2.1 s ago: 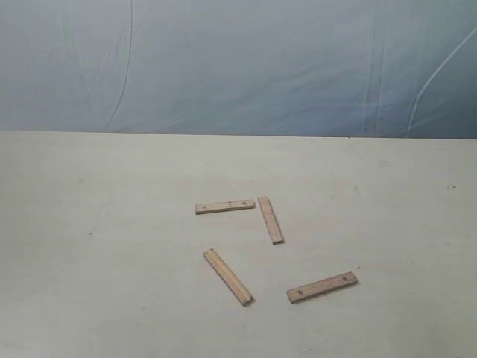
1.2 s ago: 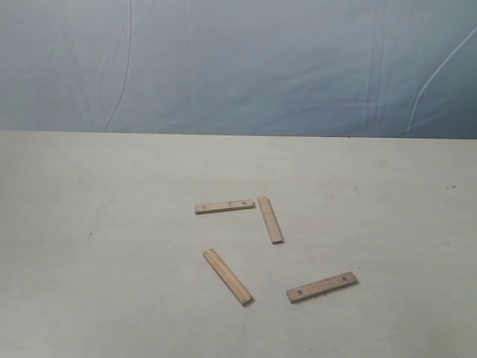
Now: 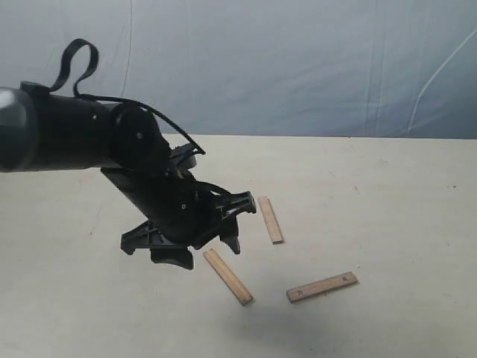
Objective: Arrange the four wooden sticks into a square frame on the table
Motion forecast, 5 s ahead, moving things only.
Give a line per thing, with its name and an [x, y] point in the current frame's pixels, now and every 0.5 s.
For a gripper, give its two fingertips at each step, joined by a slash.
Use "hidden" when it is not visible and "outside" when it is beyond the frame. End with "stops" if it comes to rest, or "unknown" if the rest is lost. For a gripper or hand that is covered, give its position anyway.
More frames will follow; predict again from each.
plain wooden stick: [228, 277] [228, 277] [222, 280] [201, 238] [191, 228] [185, 225] [178, 223] [172, 224] [173, 228] stops
wooden stick with dark dots: [225, 207] [225, 207] [225, 207] [225, 207] [218, 207] [210, 208] [201, 209] [196, 210] stops
robot's left gripper: [198, 263]/[243, 249] [210, 279]/[252, 268] [215, 281]/[229, 278] [193, 233]/[209, 232] [199, 226]/[212, 222] [205, 221]/[218, 218] [185, 223]/[199, 222] [164, 222]/[177, 222] [153, 217]/[174, 219] [94, 198]/[94, 198] [31, 192]/[31, 192]

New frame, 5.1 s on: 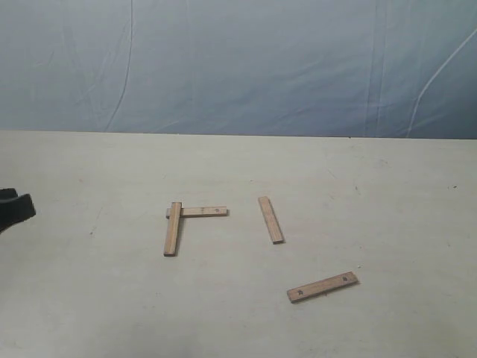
plain wooden stick: [271, 220] [271, 220] [271, 220] [271, 220] [271, 220] [271, 220] [271, 220] [271, 220] [265, 221] [238, 223] [226, 219]
robot's left gripper: [19, 199]/[19, 199] outside outside outside outside outside stops
robot's right gripper: outside outside outside [416, 25]/[416, 25] [387, 93]/[387, 93] [309, 159]/[334, 152] [256, 215]/[282, 208] [254, 212]/[278, 205] [263, 224]/[275, 221] [225, 216]/[239, 215] [213, 227]/[226, 227]

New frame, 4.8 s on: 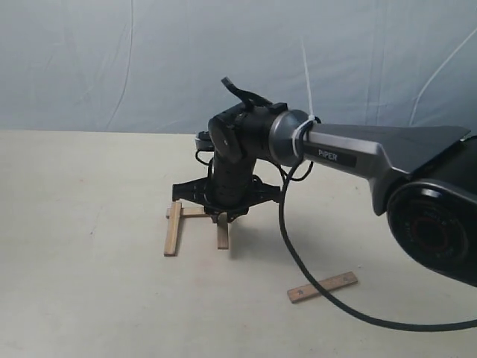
plain wooden stick: [173, 229] [183, 217] [227, 199] [277, 237] [296, 258] [280, 244] [237, 238] [216, 242] stops
wooden stick with dark dots: [197, 212] [205, 199] [244, 177] [292, 216] [308, 237] [294, 224] [257, 222] [239, 227] stops
plain wooden stick: [222, 224] [232, 212] [277, 186] [328, 229] [344, 252] [326, 243] [283, 239] [261, 242] stops
wooden stick with dark dots: [322, 287] [322, 287] [322, 287] [322, 287] [324, 283] [308, 264] [262, 258] [240, 262] stops
robot's right gripper: [215, 218]/[228, 218] [218, 222]/[231, 221] [268, 185]/[281, 180] [328, 232]/[342, 228] [332, 252]/[346, 248] [324, 252]/[338, 250] [248, 228]/[262, 228] [254, 240]/[267, 239] [243, 224]/[273, 223] [342, 233]/[342, 233] [452, 239]/[452, 239]

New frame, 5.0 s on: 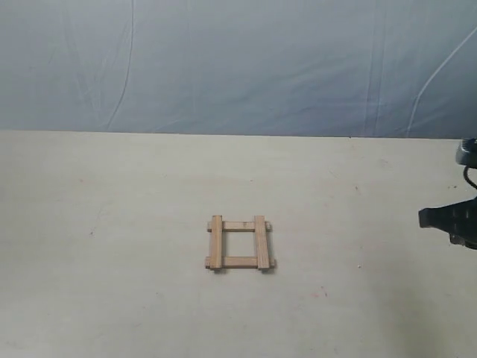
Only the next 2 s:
robot's right gripper: [452, 239]/[452, 239] outside outside outside outside

